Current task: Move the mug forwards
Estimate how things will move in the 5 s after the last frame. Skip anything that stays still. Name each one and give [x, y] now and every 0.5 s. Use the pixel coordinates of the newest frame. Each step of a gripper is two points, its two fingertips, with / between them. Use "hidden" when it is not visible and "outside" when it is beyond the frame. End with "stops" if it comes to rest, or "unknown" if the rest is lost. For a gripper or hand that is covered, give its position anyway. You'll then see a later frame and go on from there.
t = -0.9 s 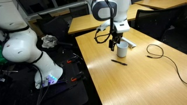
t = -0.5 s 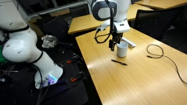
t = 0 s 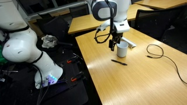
white mug: [122, 49] [122, 49] [122, 49] [121, 49] [118, 49] [108, 48] [99, 48] stops
gripper: [113, 50]/[118, 44] [117, 50]/[121, 44] [122, 53]/[125, 47] [123, 51]/[123, 50] [117, 51]/[118, 51] [105, 51]/[105, 50] [98, 50]/[98, 49] [98, 51]/[98, 50] [97, 51]/[97, 47] [99, 49]/[99, 42] [100, 46]/[101, 40]

